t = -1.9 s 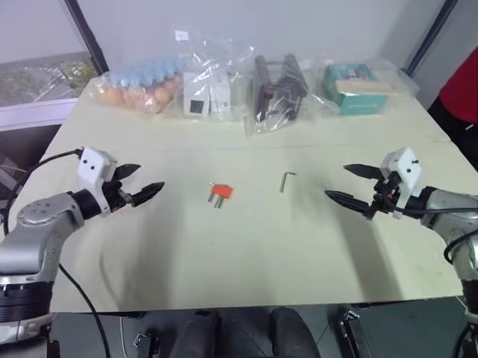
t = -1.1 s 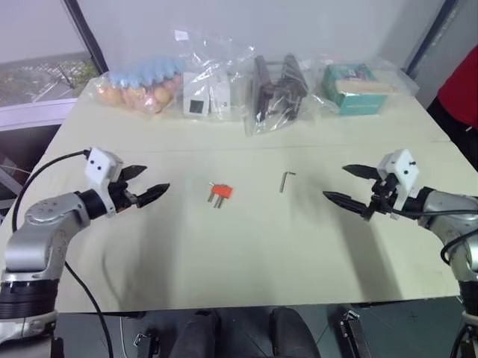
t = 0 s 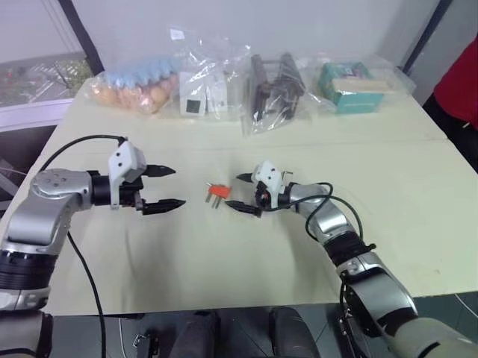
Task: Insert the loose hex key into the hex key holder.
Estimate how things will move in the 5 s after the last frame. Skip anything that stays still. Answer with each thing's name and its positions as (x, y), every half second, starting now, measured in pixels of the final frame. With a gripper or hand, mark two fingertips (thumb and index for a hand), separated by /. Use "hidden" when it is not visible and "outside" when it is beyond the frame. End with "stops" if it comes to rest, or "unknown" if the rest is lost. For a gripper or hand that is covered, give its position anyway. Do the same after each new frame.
orange hex key holder: (218, 193) (209, 194) (204, 190) (202, 191) (196, 192) (190, 194) (188, 196) (202, 170) (215, 142) (217, 137) (218, 138)
silver hex key: (283, 180) (274, 177) (271, 177) (270, 177) (266, 177) (263, 177) (262, 177) (268, 178) hidden hidden hidden
left gripper: (176, 172)/(186, 201) (176, 177)/(187, 206) (176, 179)/(190, 207) (175, 176)/(190, 202) (176, 176)/(191, 201) (178, 179)/(193, 204) (178, 181)/(193, 205) (171, 154)/(188, 175) (205, 131)/(218, 151) (220, 125)/(229, 145) (226, 135)/(232, 141)
right gripper: (236, 177)/(224, 202) (226, 178)/(215, 204) (217, 187)/(214, 192) (222, 181)/(217, 197) (214, 174)/(208, 200) (199, 177)/(191, 206) (194, 188)/(189, 202) (206, 162)/(206, 176) (218, 134)/(222, 148) (222, 130)/(226, 144) (223, 131)/(226, 145)

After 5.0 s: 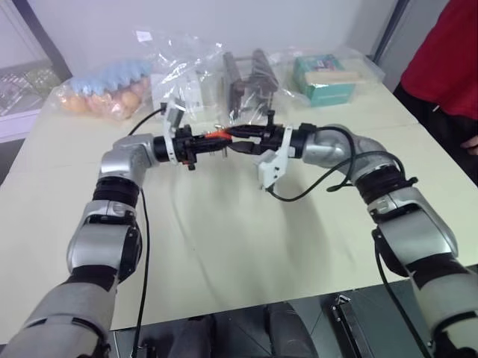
orange hex key holder: (218, 138) (218, 140) (213, 156) (215, 170) (219, 172) (217, 171) (221, 151) (227, 142) (230, 140) (234, 138) (232, 126)
silver hex key: hidden hidden (266, 177) (276, 177) (276, 179) (271, 179) (254, 122) (246, 111) (245, 113) (244, 114) (247, 123)
left gripper: (226, 135)/(232, 141) (225, 138)/(232, 144) (221, 153)/(227, 160) (222, 167)/(228, 174) (227, 169)/(233, 176) (225, 168)/(231, 174) (229, 149)/(235, 155) (235, 141)/(241, 147) (239, 138)/(244, 144) (242, 136)/(248, 142) (242, 123)/(248, 129)
right gripper: (223, 131)/(226, 145) (235, 137)/(233, 157) (269, 153)/(253, 179) (275, 160)/(257, 185) (270, 156)/(260, 178) (265, 168)/(261, 177) (252, 108)/(249, 111) (246, 94)/(243, 97) (245, 95)/(242, 98) (245, 97)/(242, 100) (245, 107)/(241, 110)
human hand: (460, 145)/(468, 151) (459, 145)/(466, 151) (459, 145)/(467, 151) outside outside (468, 156)/(475, 162) outside outside outside outside outside

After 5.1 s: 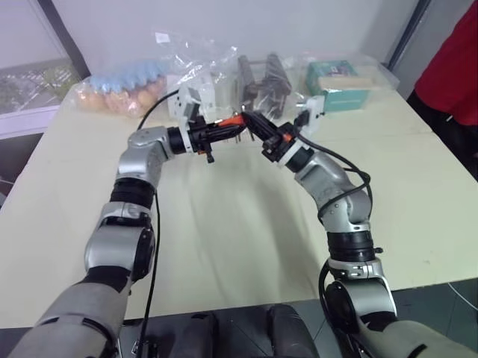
orange hex key holder: (232, 123) (240, 145) (244, 144) (241, 141) (242, 141) (240, 142) (238, 144) (239, 142) (240, 139) (236, 140) (235, 162)
silver hex key: (248, 125) (249, 118) (249, 118) (249, 117) (249, 116) (247, 118) (245, 120) (247, 120) (249, 120) (247, 136) (247, 159)
left gripper: (241, 120)/(247, 126) (248, 143)/(254, 150) (252, 142)/(258, 148) (250, 140)/(256, 146) (250, 138)/(256, 145) (248, 140)/(254, 147) (246, 142)/(252, 148) (247, 140)/(253, 146) (249, 136)/(255, 143) (245, 138)/(251, 145) (243, 160)/(249, 167)
right gripper: (245, 110)/(241, 113) (246, 103)/(243, 105) (245, 102)/(242, 104) (247, 101)/(243, 103) (247, 100)/(243, 103) (244, 102)/(241, 105) (242, 104)/(239, 107) (245, 105)/(241, 107) (248, 105)/(244, 108) (260, 112)/(248, 121) (281, 131)/(261, 155)

